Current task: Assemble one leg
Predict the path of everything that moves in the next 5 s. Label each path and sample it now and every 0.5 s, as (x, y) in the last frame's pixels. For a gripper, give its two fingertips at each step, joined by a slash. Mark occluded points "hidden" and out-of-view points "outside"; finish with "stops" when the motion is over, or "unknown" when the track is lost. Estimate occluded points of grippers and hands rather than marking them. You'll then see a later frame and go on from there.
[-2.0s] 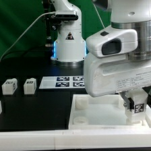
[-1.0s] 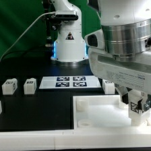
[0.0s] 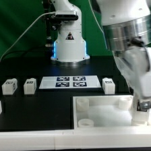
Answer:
gripper: (135, 96)/(143, 106) (136, 93)/outside (136, 96)/outside (134, 100)/outside (146, 100)/(148, 99) (147, 100)/(147, 100) (133, 101)/(149, 100) (133, 98)/outside (128, 104)/outside (134, 104)/outside (134, 104)/(149, 106)

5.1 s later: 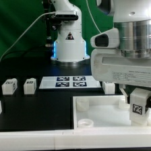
gripper: (134, 104)/(149, 106) (136, 102)/(144, 106) (141, 102)/(145, 107) (138, 98)/outside (136, 100)/outside (134, 102)/outside (130, 104)/outside (114, 109)/(145, 105) (124, 106)/outside (132, 104)/(146, 104) (137, 103)/(150, 106)

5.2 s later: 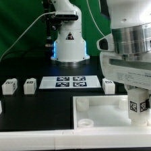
white square table leg with marker tags: (138, 107) (140, 107) (141, 107) (141, 107) (141, 107) (141, 107) (139, 107) (138, 107) (139, 107) (141, 108) (141, 108)
gripper: (139, 103)/(150, 106) (141, 103)/outside (133, 101)/outside (133, 100)/outside (128, 108)/outside (132, 108)/outside (133, 106)/(148, 106) (129, 105)/(141, 107) (133, 103)/(137, 108) (135, 100)/(139, 109) (134, 99)/outside

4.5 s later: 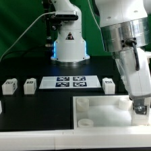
gripper: (135, 100)/(139, 109) (134, 99)/outside (130, 102)/outside (137, 102)/outside (137, 103)/(150, 106) (143, 102)/(147, 107) (139, 100)/outside (131, 103)/outside (126, 106)/outside (135, 106)/(150, 105) (132, 105)/(146, 107)

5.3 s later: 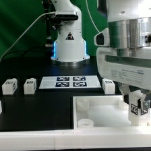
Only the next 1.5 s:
gripper: (131, 103)/(142, 107) (136, 102)/(138, 107) (137, 100)/(137, 109) (135, 100)/(144, 111)

